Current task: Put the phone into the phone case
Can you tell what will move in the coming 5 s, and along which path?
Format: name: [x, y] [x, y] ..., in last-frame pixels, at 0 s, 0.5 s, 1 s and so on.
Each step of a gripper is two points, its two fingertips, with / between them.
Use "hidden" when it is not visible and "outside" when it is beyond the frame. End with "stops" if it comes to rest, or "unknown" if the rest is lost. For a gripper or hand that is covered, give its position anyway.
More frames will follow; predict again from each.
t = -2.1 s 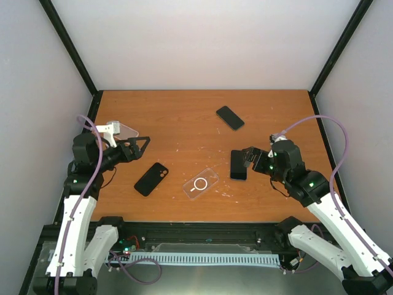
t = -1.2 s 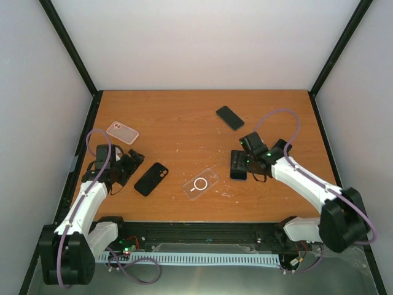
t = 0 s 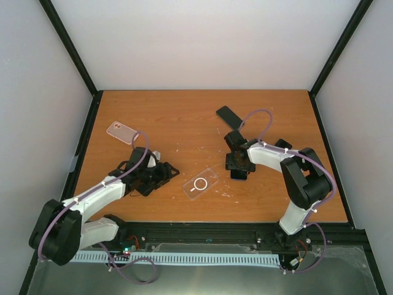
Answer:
black phone with blue edge: [239, 165] [239, 165] [242, 166] [244, 162] [246, 158] [249, 155] [252, 156] [255, 157] [260, 157] [264, 156] [256, 153]
clear phone case with white ring: [201, 184] [201, 184] [201, 184] [201, 181] [200, 174] [197, 168] [197, 168] [198, 169] [200, 177] [203, 184] [203, 184]
robot's left gripper: [169, 179]/[179, 172] [177, 187]/[187, 180] [180, 186]/[187, 181] [183, 188]/[188, 186] [187, 183]/[187, 183] [188, 163]/[189, 163] [182, 157]/[190, 157] [191, 160]/[192, 160] [205, 166]/[205, 167] [213, 170]/[213, 178] [190, 132]/[205, 148]
robot's right gripper: [231, 166]/[247, 167] [231, 165]/[246, 166] [235, 167]/[251, 168] [235, 160]/[252, 161] [237, 158]/[253, 160] [242, 155]/[258, 157] [245, 156]/[261, 158] [247, 157]/[264, 158] [252, 156]/[269, 158] [257, 156]/[274, 158] [249, 153]/[267, 152]

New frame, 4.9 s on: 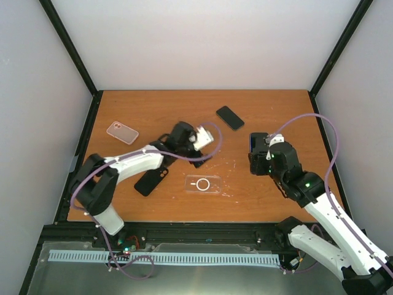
black phone with blue edge: [259, 154] [235, 151] [212, 166] [204, 177] [203, 181] stops
robot's left gripper: [199, 138]/[210, 157] [156, 129]/[174, 129] [161, 151]/[174, 148] [163, 161]/[174, 156] [164, 166]/[174, 161] [165, 168]/[175, 162] [165, 168]/[175, 162] [166, 169]/[176, 163] [175, 173]/[182, 169] [180, 176]/[186, 173] [186, 175]/[190, 173]
robot's right gripper: [251, 154]/[269, 154] [230, 154]/[245, 148] [207, 174]/[216, 160] [201, 187]/[205, 171] [206, 193]/[207, 177] [203, 191]/[204, 175] [206, 189]/[208, 174] [204, 192]/[205, 176] [202, 191]/[206, 173] [214, 179]/[226, 175] [214, 180]/[226, 179]

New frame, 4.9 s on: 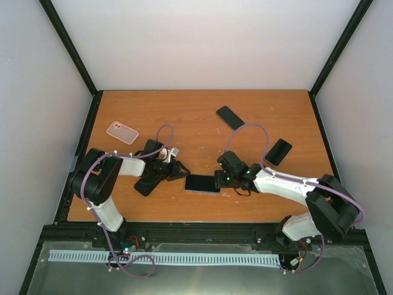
black phone with blue edge: [203, 184] [204, 184] [204, 182] [204, 182] [204, 182] [203, 179] [203, 177] [202, 177] [200, 176] [196, 175] [194, 174]
clear phone case with white ring: [203, 184] [204, 185] [204, 183] [204, 183] [204, 183] [203, 179] [203, 178] [202, 178] [200, 177] [196, 175] [194, 175]
robot's right gripper: [215, 179]/[227, 178] [213, 183]/[223, 183] [213, 178]/[222, 177] [212, 173]/[229, 176] [207, 181]/[222, 191] [206, 171]/[219, 180] [207, 165]/[219, 172] [211, 174]/[220, 180] [201, 169]/[209, 175] [196, 164]/[204, 169] [195, 164]/[201, 169]

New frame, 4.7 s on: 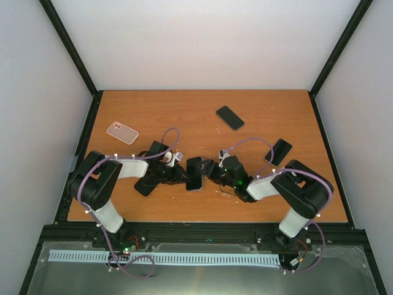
black phone with blue edge: [195, 174] [193, 175] [193, 175] [194, 175] [195, 175] [196, 175] [196, 176] [196, 176] [197, 176] [191, 166] [194, 157]
clear phone case with white ring: [195, 175] [194, 175] [194, 176] [195, 176] [196, 176] [196, 176] [196, 176] [196, 176] [197, 177] [192, 167] [194, 157]
robot's left gripper: [187, 181]/[191, 180] [186, 183]/[190, 182] [187, 183]/[190, 182] [186, 185]/[191, 183] [187, 183]/[192, 181] [184, 172]/[191, 170] [185, 168]/[192, 166] [190, 167]/[193, 166] [187, 164]/[195, 162] [172, 145]/[184, 143] [175, 140]/[180, 143]
robot's right gripper: [195, 164]/[203, 169] [194, 165]/[200, 170] [192, 174]/[196, 179] [198, 178]/[200, 180] [197, 178]/[199, 180] [198, 179]/[200, 180] [197, 179]/[200, 181] [196, 178]/[199, 180] [196, 177]/[196, 178] [192, 171]/[192, 171] [195, 158]/[195, 158]

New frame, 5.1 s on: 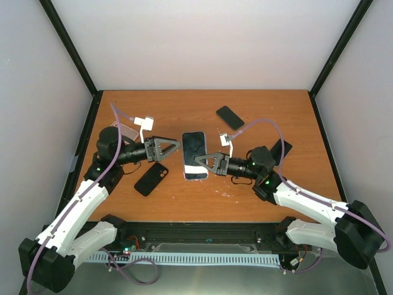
black phone with blue edge: [195, 155] [193, 158] [193, 161] [193, 165] [192, 167] [192, 168] [192, 171] [193, 170] [194, 167] [195, 162] [198, 154]
clear phone case with white ring: [195, 156] [193, 158] [193, 161] [193, 165] [192, 167] [192, 168] [192, 171] [193, 170] [194, 167] [195, 162] [198, 154]
robot's left gripper: [176, 141]/[180, 144] [181, 142]/[182, 142] [183, 143]/[183, 143] [184, 148]/[184, 148] [184, 149]/[184, 149] [184, 150]/[184, 150] [186, 151]/[186, 151] [187, 153]/[187, 153] [188, 148]/[188, 148] [188, 143]/[189, 142] [187, 143]/[190, 140]
robot's right gripper: [196, 158]/[196, 158] [195, 160]/[195, 160] [194, 163]/[194, 163] [195, 159]/[196, 159] [194, 158]/[194, 158] [193, 158]/[194, 158] [197, 152]/[200, 152] [198, 153]/[199, 153] [196, 160]/[202, 159] [201, 169]/[202, 169] [203, 163]/[204, 163]

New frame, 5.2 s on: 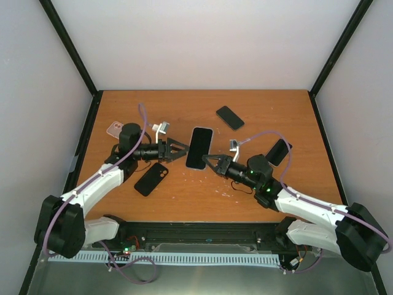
black phone with blue edge: [200, 148] [195, 140] [196, 141] [208, 148] [210, 156] [211, 162] stops
clear phone case with white ring: [200, 148] [195, 141] [196, 141] [208, 149] [210, 156] [211, 162] stops
black phone case: [151, 179] [151, 179] [151, 179] [151, 179] [151, 179] [152, 179] [160, 182] [170, 185] [170, 185] stops
robot's left gripper: [186, 153]/[189, 148] [187, 155]/[188, 152] [186, 155]/[188, 152] [171, 158]/[185, 150] [143, 166]/[160, 155] [141, 176]/[157, 164] [149, 180]/[163, 167] [160, 186]/[172, 172] [154, 179]/[169, 168] [159, 174]/[174, 165] [166, 173]/[179, 164]
robot's right gripper: [203, 156]/[204, 157] [198, 148]/[199, 149] [199, 148]/[199, 148] [212, 154]/[213, 154] [213, 166]/[214, 167] [211, 164]/[217, 168] [226, 149]/[242, 157] [270, 146]/[289, 160] [275, 151]/[293, 164] [270, 148]/[287, 159] [261, 144]/[279, 151]

